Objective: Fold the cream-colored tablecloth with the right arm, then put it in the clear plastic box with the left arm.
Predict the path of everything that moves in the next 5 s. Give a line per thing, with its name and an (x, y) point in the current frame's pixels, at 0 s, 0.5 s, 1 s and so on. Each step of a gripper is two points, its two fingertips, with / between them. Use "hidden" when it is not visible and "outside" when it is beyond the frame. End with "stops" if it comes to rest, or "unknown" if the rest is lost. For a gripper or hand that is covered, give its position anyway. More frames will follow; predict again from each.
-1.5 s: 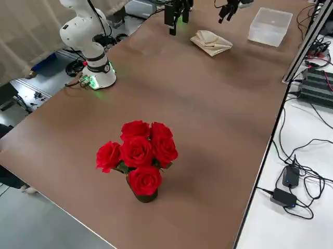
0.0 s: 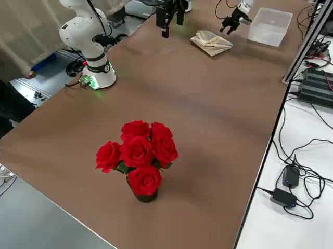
cream-colored tablecloth: (211, 43) (211, 43) (211, 43) (211, 43) (210, 43) (212, 41) (218, 36) (224, 30) (237, 18) (251, 5) (259, 6)
robot's left gripper: (221, 31)/(228, 33) (220, 36)/(226, 38) (217, 38)/(222, 40) (216, 39)/(221, 41) (214, 41)/(219, 43) (213, 43)/(215, 43) (215, 40)/(216, 40) (226, 23)/(227, 24) (240, 5)/(241, 6) outside outside

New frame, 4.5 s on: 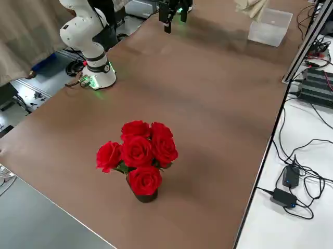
cream-colored tablecloth: (251, 5) (259, 6) (264, 8) (265, 15) (265, 21) (267, 24) (269, 25) stops
robot's left gripper: outside outside outside (272, 8)/(274, 8) (272, 15)/(274, 15) (270, 18)/(279, 19) (276, 9)/(290, 6) outside outside outside outside

